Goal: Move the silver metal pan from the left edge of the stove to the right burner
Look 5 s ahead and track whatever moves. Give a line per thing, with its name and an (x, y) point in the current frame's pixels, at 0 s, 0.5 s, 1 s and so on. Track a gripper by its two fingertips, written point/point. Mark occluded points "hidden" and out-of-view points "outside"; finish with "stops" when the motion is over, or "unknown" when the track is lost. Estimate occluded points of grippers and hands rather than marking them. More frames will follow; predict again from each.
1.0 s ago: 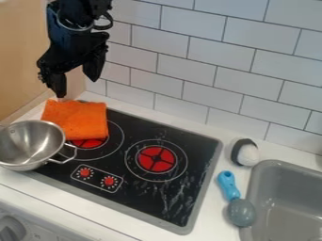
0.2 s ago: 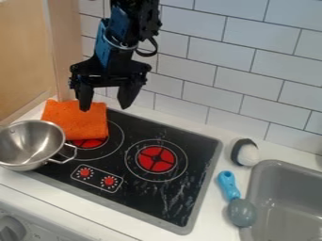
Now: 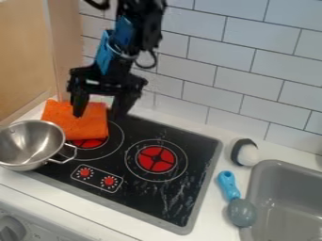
silver metal pan: (29, 144) (29, 144) (29, 144) (32, 142) (35, 139) (38, 137) (41, 134) (45, 130) (49, 127) (60, 120) (91, 116)
black robot gripper: (77, 116)/(114, 120) (69, 124)/(107, 131) (64, 132)/(102, 139) (64, 136)/(92, 142) (65, 140)/(82, 144) (65, 143)/(72, 146) (69, 137)/(75, 140) (74, 129)/(80, 131) (79, 121)/(85, 123) (88, 112)/(95, 114) (119, 110)/(125, 112)

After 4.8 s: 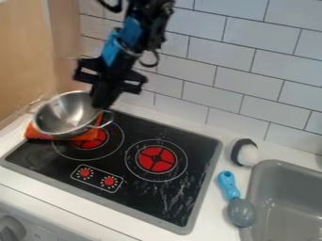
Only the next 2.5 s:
silver metal pan: (68, 114) (126, 120) (167, 131) (173, 134) (176, 136) (177, 136)
black robot gripper: (96, 106)/(103, 108) (153, 116)/(159, 119) (193, 130)/(199, 133) (199, 134)/(206, 138) (193, 132)/(210, 142) (187, 130)/(214, 146)

